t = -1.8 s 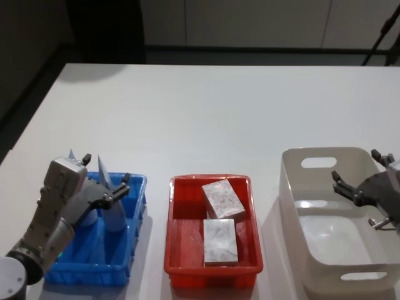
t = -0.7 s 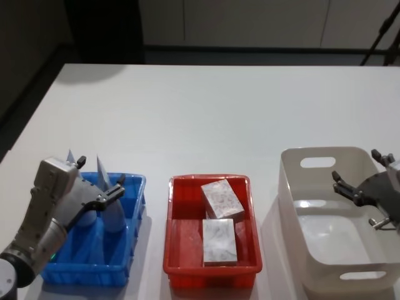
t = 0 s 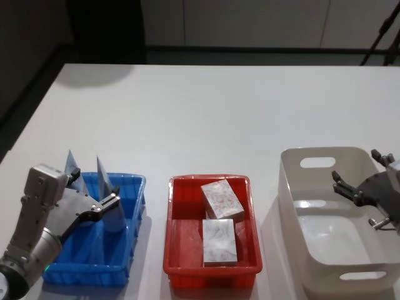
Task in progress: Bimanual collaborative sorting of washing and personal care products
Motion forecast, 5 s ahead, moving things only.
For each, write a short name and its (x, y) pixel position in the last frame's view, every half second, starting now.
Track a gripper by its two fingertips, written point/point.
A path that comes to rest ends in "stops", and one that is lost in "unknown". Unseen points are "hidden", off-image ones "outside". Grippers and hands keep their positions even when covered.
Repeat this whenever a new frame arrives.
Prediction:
left gripper: (77, 171)/(117, 189) (81, 175)/(120, 191) (86, 176)/(124, 190) (91, 177)/(129, 190) (94, 176)/(132, 189) (98, 176)/(135, 188) (97, 175)/(135, 186) (97, 175)/(134, 185) (96, 174)/(132, 184) stops

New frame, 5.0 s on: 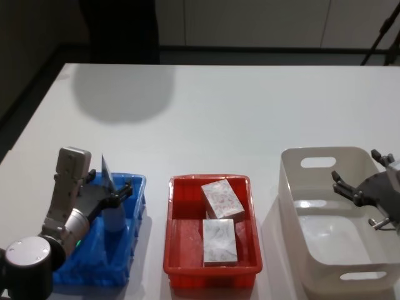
light blue cosmetic tube: (111, 198) (111, 197) (110, 193) (110, 192) (111, 191) (106, 186) (97, 176) (101, 170) (119, 169) (143, 175) (166, 183)
left gripper: (93, 172)/(129, 182) (101, 174)/(123, 179) (108, 176)/(116, 179) (109, 177)/(115, 179) (109, 176)/(115, 179) (105, 171)/(111, 173) (96, 161)/(102, 163) (98, 156)/(104, 158) (116, 156)/(122, 159) (141, 162)/(146, 166) (165, 170)/(170, 175)

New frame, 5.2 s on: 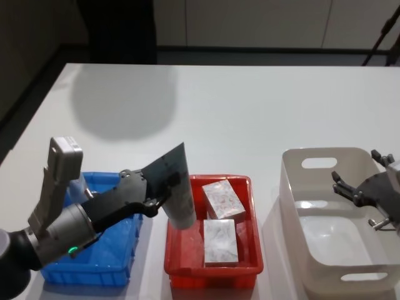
light blue cosmetic tube: (174, 186) (193, 192) (209, 199) (223, 208) (234, 216) (238, 219) stops
left gripper: (173, 174)/(177, 179) (193, 180)/(198, 184) (210, 187)/(215, 192) (225, 195)/(229, 200) (236, 203)/(240, 209) (239, 206)/(244, 211) stops
right gripper: (334, 174)/(374, 152) (334, 174)/(374, 152) (334, 174)/(374, 152) (334, 174)/(374, 152) (334, 174)/(374, 152) (334, 174)/(374, 152) (335, 174)/(375, 153) (337, 176)/(377, 154) (331, 186)/(369, 161) (322, 197)/(357, 168) (308, 210)/(340, 178)

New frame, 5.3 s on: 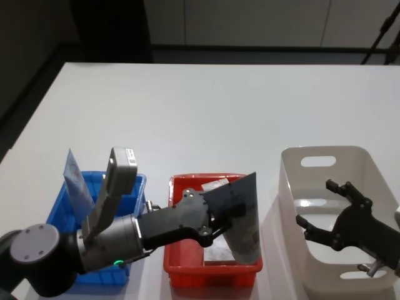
right gripper: (299, 219)/(329, 184) (291, 231)/(318, 192) (284, 242)/(308, 201) (275, 253)/(297, 209) (262, 257)/(283, 211) (251, 260)/(270, 213) (241, 258)/(261, 212) (232, 256)/(251, 210) (226, 255)/(246, 209) (223, 256)/(241, 211) (217, 253)/(236, 209)

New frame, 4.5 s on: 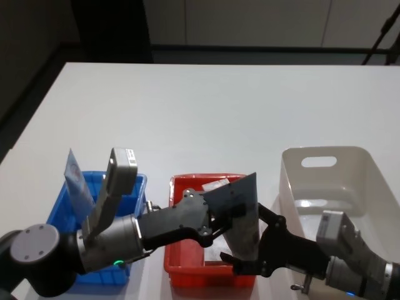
light blue cosmetic tube: (238, 217) (236, 216) (236, 216) (236, 216) (236, 216) (236, 216) (237, 217) (237, 219) (237, 220) (244, 217) (257, 206)
left gripper: (239, 204)/(244, 210) (239, 204)/(244, 210) (239, 204)/(244, 210) (239, 204)/(244, 210) (239, 204)/(244, 210) (239, 204)/(244, 210) (237, 200)/(246, 214) (234, 193)/(249, 220) (231, 187)/(252, 225) (231, 185)/(252, 225) (231, 184)/(252, 224)
right gripper: (223, 256)/(241, 211) (217, 253)/(236, 209) (217, 251)/(236, 210) (219, 246)/(233, 214) (220, 243)/(232, 217) (221, 242)/(232, 218) (221, 243)/(232, 219) (221, 243)/(232, 220) (221, 244)/(232, 220) (227, 240)/(239, 217) (240, 228)/(253, 206)

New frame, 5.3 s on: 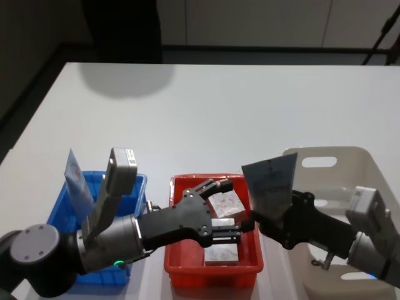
light blue cosmetic tube: (271, 193) (292, 174) (316, 155) (331, 146) (337, 141) (336, 139) (335, 138) (333, 137) (331, 138) (330, 143) (330, 148)
right gripper: (252, 214)/(267, 194) (270, 195)/(286, 176) (292, 176)/(311, 160) (307, 166)/(326, 152) (314, 160)/(333, 148) (314, 157)/(333, 145) (315, 156)/(334, 145) (314, 155)/(334, 145) (314, 157)/(334, 147) (314, 161)/(333, 152) (314, 166)/(334, 156)

